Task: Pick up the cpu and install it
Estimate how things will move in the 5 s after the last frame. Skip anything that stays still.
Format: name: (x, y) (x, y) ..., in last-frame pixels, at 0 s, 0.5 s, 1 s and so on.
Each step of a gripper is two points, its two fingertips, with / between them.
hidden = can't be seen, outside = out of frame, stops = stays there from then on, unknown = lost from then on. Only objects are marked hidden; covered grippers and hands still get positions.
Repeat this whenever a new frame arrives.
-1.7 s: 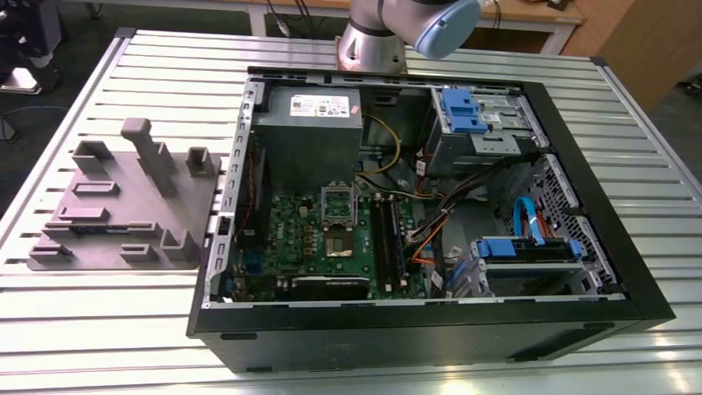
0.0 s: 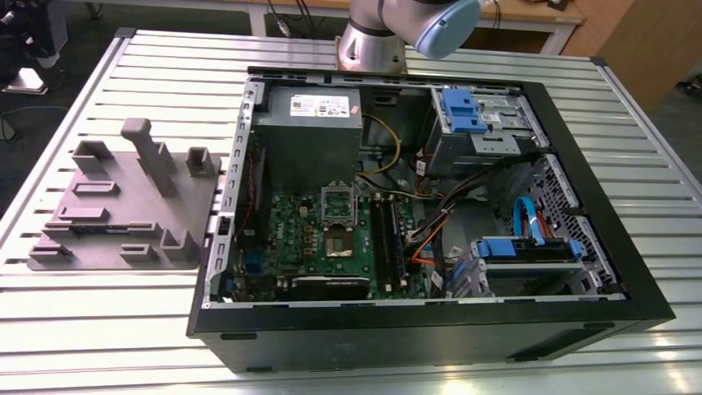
square silver CPU chip: (25, 80) (28, 80) (29, 81) (31, 81) (33, 81) (35, 81) (36, 81) (38, 81) stops
gripper: (58, 95)/(19, 93) (59, 95)/(21, 93) (61, 95)/(22, 93) (62, 95)/(24, 93) (64, 95)/(25, 93) (65, 95)/(27, 93) (67, 95)/(28, 93) (68, 95)/(30, 93) stops

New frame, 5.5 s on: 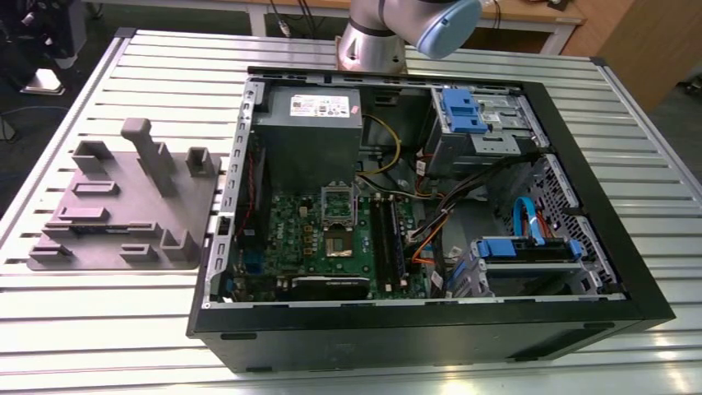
square silver CPU chip: (44, 81) (46, 81) (48, 81) (50, 81) (52, 81) (54, 81) (56, 81) (58, 81) stops
gripper: (74, 95)/(36, 93) (76, 95)/(38, 93) (78, 95)/(40, 93) (80, 95)/(41, 93) (82, 95)/(44, 93) (84, 95)/(46, 93) (86, 95)/(48, 93) (88, 95)/(50, 93) stops

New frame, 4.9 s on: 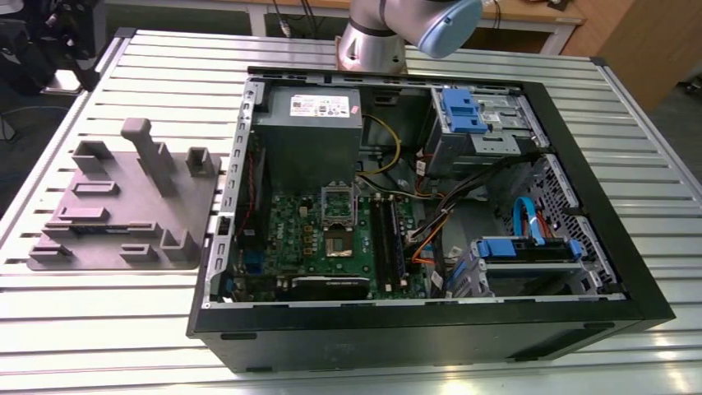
square silver CPU chip: (63, 81) (64, 81) (66, 82) (68, 82) (70, 82) (71, 82) (73, 82) (74, 82) stops
gripper: (92, 95)/(54, 93) (94, 95)/(56, 93) (95, 95)/(57, 93) (97, 95)/(59, 93) (98, 95)/(60, 93) (100, 95)/(62, 93) (101, 96)/(63, 93) (102, 96)/(65, 93) stops

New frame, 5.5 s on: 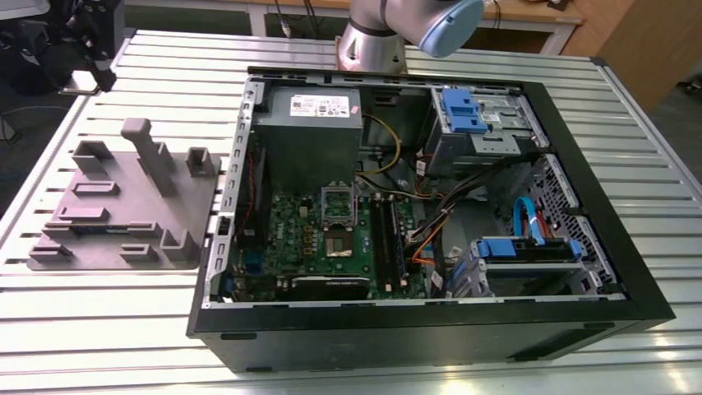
square silver CPU chip: (80, 82) (82, 82) (83, 82) (85, 82) (87, 82) (89, 82) (90, 82) (93, 82) (95, 82) stops
gripper: (108, 96)/(71, 93) (110, 96)/(72, 93) (112, 96)/(74, 93) (113, 96)/(75, 93) (114, 96)/(76, 93) (116, 96)/(78, 93) (117, 96)/(80, 93) (120, 96)/(82, 93) stops

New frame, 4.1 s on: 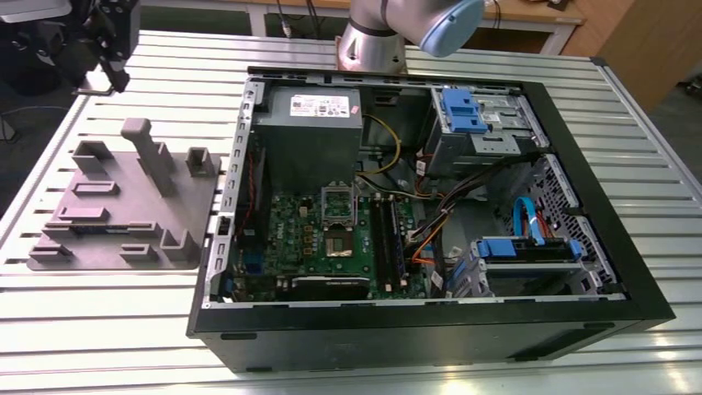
square silver CPU chip: (95, 82) (97, 82) (100, 82) (102, 83) (104, 83) (106, 83) (108, 84) (110, 84) (113, 84) stops
gripper: (122, 96)/(84, 93) (124, 96)/(86, 93) (125, 96)/(88, 93) (128, 96)/(90, 93) (130, 96)/(92, 93) (132, 96)/(94, 93) (134, 96)/(96, 93) (136, 96)/(98, 93) (139, 96)/(101, 93) stops

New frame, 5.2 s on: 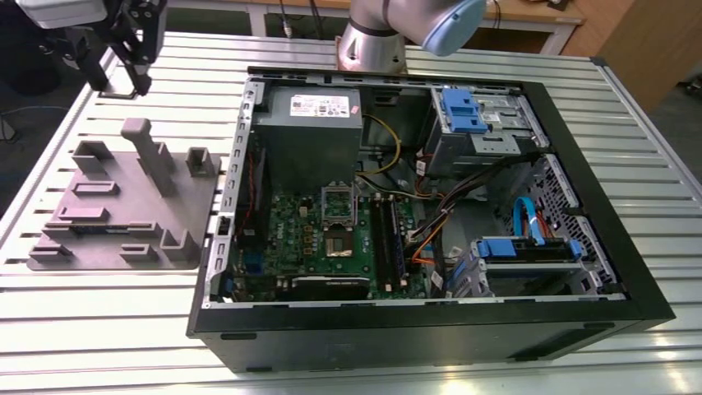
square silver CPU chip: (118, 86) (130, 88) (136, 91) (137, 95) (143, 97) (147, 98) (149, 98) (150, 98) (152, 98) stops
gripper: (144, 99)/(107, 96) (157, 99)/(120, 97) (160, 103)/(122, 100) (161, 107)/(123, 105) (165, 109)/(127, 106) (172, 109)/(135, 107) (173, 109)/(135, 107) (174, 109)/(136, 107) (176, 109)/(138, 107) stops

